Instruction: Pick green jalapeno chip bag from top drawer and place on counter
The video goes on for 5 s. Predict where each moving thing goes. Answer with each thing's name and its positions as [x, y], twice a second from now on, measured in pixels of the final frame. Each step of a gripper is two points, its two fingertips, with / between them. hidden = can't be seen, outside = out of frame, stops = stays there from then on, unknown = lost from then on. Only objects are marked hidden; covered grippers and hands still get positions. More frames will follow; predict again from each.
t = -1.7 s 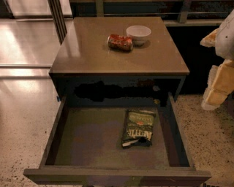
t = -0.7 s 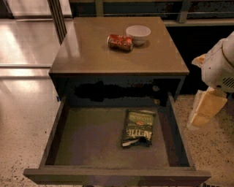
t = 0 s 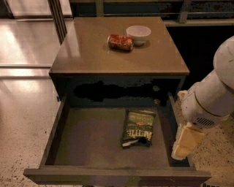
robot gripper: [177, 157]/[179, 94] [171, 157]/[174, 96] [164, 155]/[167, 98] [155, 152]/[158, 100] [148, 154]/[150, 104] [141, 158]/[143, 110] [136, 161]/[140, 114] [134, 161]/[140, 116] [134, 159]/[140, 117] [133, 154]/[139, 122] [133, 147]/[138, 129]

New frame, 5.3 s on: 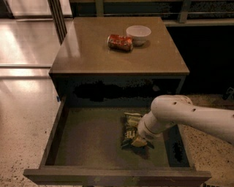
green jalapeno chip bag: [138, 131] [136, 130] [128, 115] [120, 90] [116, 79] [115, 72] [116, 60] [114, 52] [111, 47] [111, 50] [110, 52]
robot gripper: [134, 144]/[137, 133] [134, 135]/[136, 127] [130, 115]/[129, 108] [123, 89]/[120, 81] [120, 77]/[117, 69] [119, 70]/[117, 62] [119, 58]/[116, 48] [118, 50]/[114, 41] [115, 45]/[112, 38] [114, 47]/[111, 40] [114, 50]/[111, 43]

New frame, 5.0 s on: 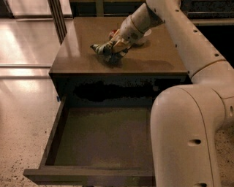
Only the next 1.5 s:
green jalapeno chip bag: [110, 52] [110, 52] [109, 56] [109, 60]
robot gripper: [114, 50]/[111, 43] [114, 50]/[111, 42] [116, 56]/[110, 38] [118, 61]/[110, 35]

